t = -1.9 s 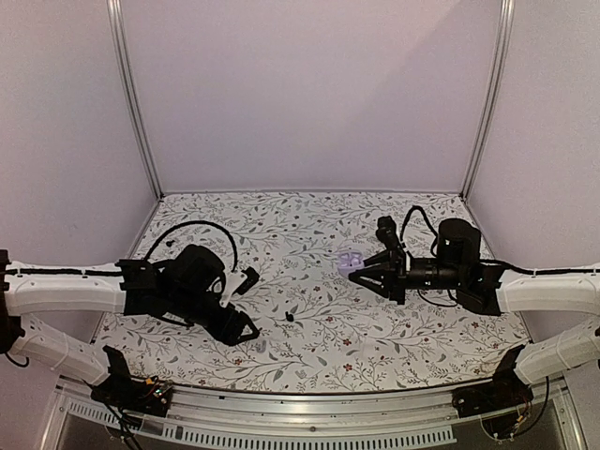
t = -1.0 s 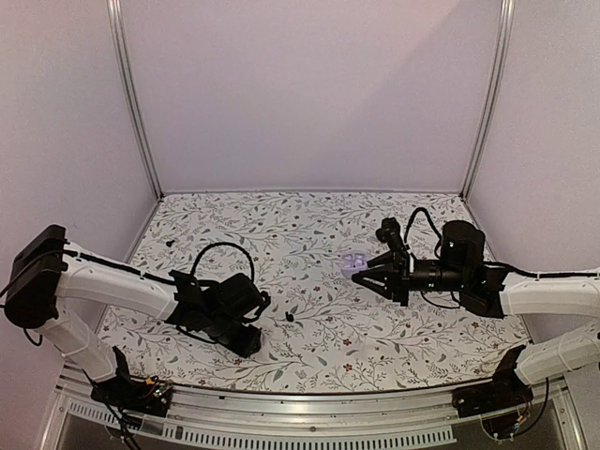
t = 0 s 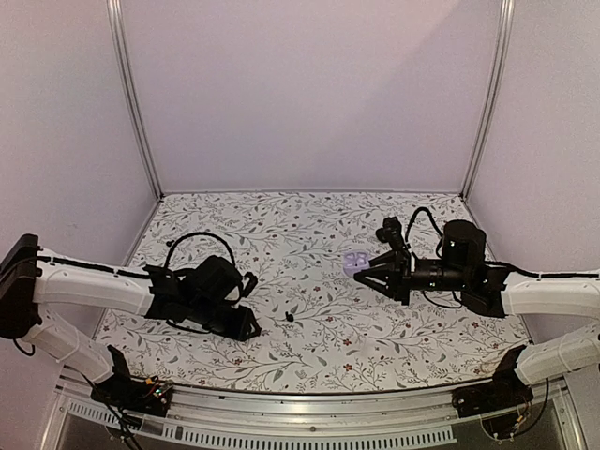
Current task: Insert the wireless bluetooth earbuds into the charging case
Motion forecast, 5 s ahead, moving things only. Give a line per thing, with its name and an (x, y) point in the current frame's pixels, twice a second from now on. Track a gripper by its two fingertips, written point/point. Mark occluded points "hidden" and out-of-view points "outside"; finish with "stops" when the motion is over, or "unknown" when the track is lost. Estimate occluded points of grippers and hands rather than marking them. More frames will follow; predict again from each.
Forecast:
purple charging case: (356, 263) (357, 263) (357, 263) (358, 263) (359, 264) (360, 264) (360, 264) (358, 258) (345, 249) (337, 243) (330, 239)
purple earbud: (262, 331) (264, 327) (267, 322) hidden hidden hidden hidden hidden hidden hidden (318, 224)
robot's left gripper: (252, 331)/(260, 332) (256, 334)/(266, 336) (257, 317)/(268, 319) (256, 309)/(271, 319) (256, 319)/(266, 328) (258, 324)/(265, 331) (260, 324)/(263, 328) (265, 259)/(269, 261) (293, 216)/(297, 219) (307, 215)/(311, 219) (317, 223)/(320, 227)
robot's right gripper: (357, 275)/(358, 269) (357, 275)/(358, 270) (357, 275)/(359, 269) (357, 276)/(359, 270) (359, 274)/(361, 269) (360, 276)/(362, 270) (360, 276)/(362, 270) (357, 270)/(359, 264) (342, 260)/(344, 252) (329, 256)/(332, 248) (323, 249)/(326, 242)

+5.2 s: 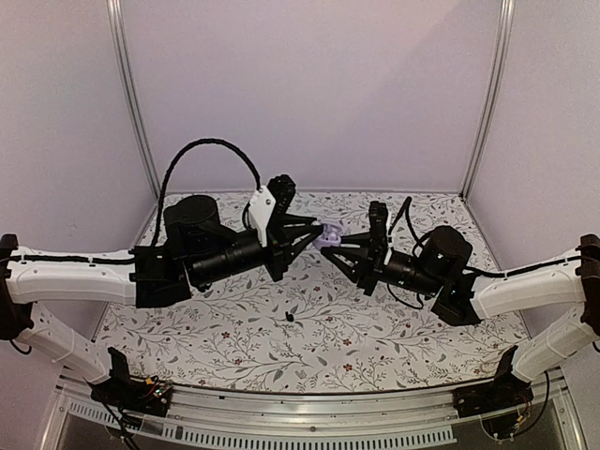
purple charging case: (328, 237) (328, 237) (332, 234) (333, 234) (335, 234) (336, 237) (337, 239) (339, 244) (342, 250) stops
purple earbud: (318, 224) (320, 224) (326, 223) (326, 222) (327, 222) (329, 225) (330, 227) (325, 234) (325, 242) (329, 246) (331, 246)
robot's left gripper: (317, 223)/(321, 228) (319, 224)/(323, 228) (325, 224)/(329, 229) (326, 222)/(331, 228) (325, 222)/(329, 226) (328, 226)/(333, 230) (330, 227)/(334, 231) (318, 231)/(321, 236) (327, 240)/(330, 247) (331, 245)/(334, 251) (333, 245)/(335, 251)
robot's right gripper: (323, 249)/(326, 242) (323, 250)/(325, 243) (327, 245)/(330, 239) (329, 244)/(333, 238) (331, 243)/(335, 237) (333, 246)/(337, 240) (333, 247)/(337, 240) (337, 254)/(341, 246) (338, 264)/(342, 254) stops

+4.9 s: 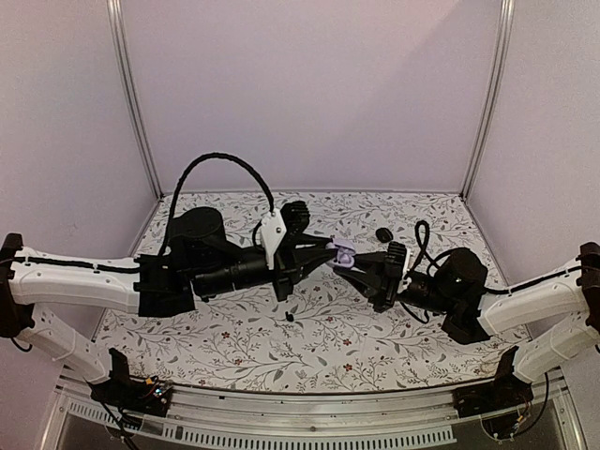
purple charging case: (341, 254) (341, 251) (340, 249) (340, 248) (340, 247) (337, 248) (334, 254) (331, 261) (329, 261) (330, 254) (328, 254)
purple earbud: (331, 246) (332, 245) (333, 244) (334, 244) (332, 244) (327, 247) (325, 253) (324, 259) (322, 258) (323, 251) (323, 251)
robot's left gripper: (332, 244)/(335, 250) (334, 245)/(336, 251) (335, 245)/(337, 251) (334, 243)/(337, 249) (331, 237)/(337, 249) (328, 237)/(337, 256) (322, 230)/(336, 258) (307, 216)/(320, 244) (309, 240)/(312, 248) (310, 239)/(314, 245) (312, 241)/(317, 249)
robot's right gripper: (336, 267)/(339, 258) (334, 266)/(337, 257) (332, 262)/(335, 253) (333, 260)/(336, 251) (333, 261)/(336, 252) (328, 264)/(331, 256) (328, 267)/(330, 259) (328, 277)/(329, 268) (327, 278)/(328, 270) (327, 264)/(330, 258) (326, 266)/(329, 259)

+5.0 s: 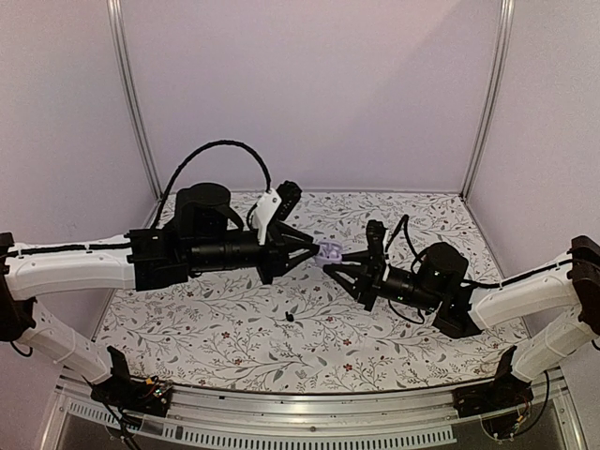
purple charging case: (328, 254) (328, 256) (327, 259) (327, 266) (323, 270) (321, 278) (319, 288) (322, 290) (322, 291) (323, 289) (336, 267)
purple earbud: (323, 251) (324, 253) (324, 255) (324, 263) (318, 269) (315, 277) (312, 288) hidden hidden hidden hidden
robot's left gripper: (312, 241)/(317, 249) (317, 248)/(319, 252) (320, 251)/(321, 253) (320, 260)/(321, 263) (300, 248)/(306, 261) (301, 244)/(307, 260) (310, 250)/(315, 262) (317, 266)/(321, 278) (322, 263)/(326, 275) (322, 266)/(326, 279) (319, 280)/(324, 301)
robot's right gripper: (326, 266)/(329, 260) (324, 270)/(327, 263) (325, 272)/(327, 265) (325, 278)/(327, 271) (324, 283)/(325, 275) (321, 292)/(321, 284) (320, 301)/(319, 292) (324, 298)/(323, 290) (327, 296)/(325, 292) (325, 301)/(323, 297) (327, 274)/(326, 271)

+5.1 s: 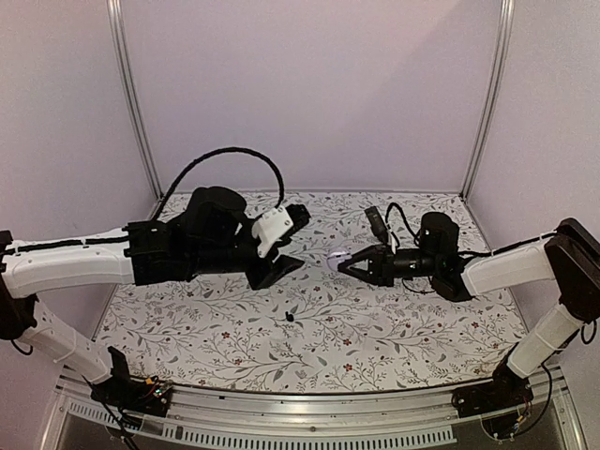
purple charging case: (339, 262) (406, 235) (401, 249) (399, 249) (398, 249) (398, 249) (398, 249) (398, 249) hidden hidden hidden
black charging case: (383, 234) (383, 234) (383, 234) (383, 234) (383, 234) (383, 234) (381, 235) (371, 238) (330, 252) (301, 272) (295, 280)
robot's left gripper: (290, 242)/(301, 263) (250, 206)/(270, 216) (251, 205)/(272, 215) (246, 201)/(268, 210) (246, 202)/(268, 211) (247, 202)/(269, 212) (248, 202)/(269, 213) (243, 207)/(263, 214) (240, 236)/(253, 237) (266, 262)/(272, 261) (289, 279)/(294, 279)
robot's right gripper: (341, 266)/(341, 264) (403, 239)/(406, 240) (401, 252)/(406, 255) (407, 241)/(421, 249) (391, 210)/(407, 212) (380, 229)/(397, 227) (374, 237)/(389, 233) (367, 242)/(378, 237) (324, 257)/(332, 244) (295, 282)/(300, 263) (288, 297)/(292, 276)

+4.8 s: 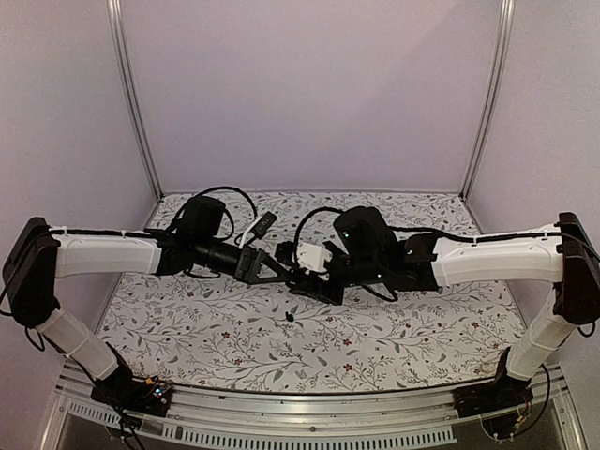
black charging case: (295, 278) (293, 284) (295, 280) (297, 277) (289, 258) (288, 249) (291, 248) (293, 247) (295, 246) (295, 248) (294, 252)
robot's left gripper: (284, 277)/(289, 277) (294, 281)/(297, 282) (296, 279)/(298, 279) (298, 277)/(299, 277) (288, 259)/(288, 260) (275, 240)/(274, 247) (289, 246)/(288, 254) (292, 243)/(291, 252) (294, 244)/(294, 253) (294, 240)/(294, 254) (291, 243)/(292, 260)
robot's right gripper: (291, 290)/(295, 270) (289, 298)/(293, 277) (292, 291)/(297, 270) (292, 286)/(298, 264) (318, 263)/(339, 218) (314, 280)/(317, 239) (304, 273)/(303, 252) (301, 267)/(300, 252) (296, 264)/(296, 252) (296, 261)/(297, 252) (297, 267)/(297, 258)

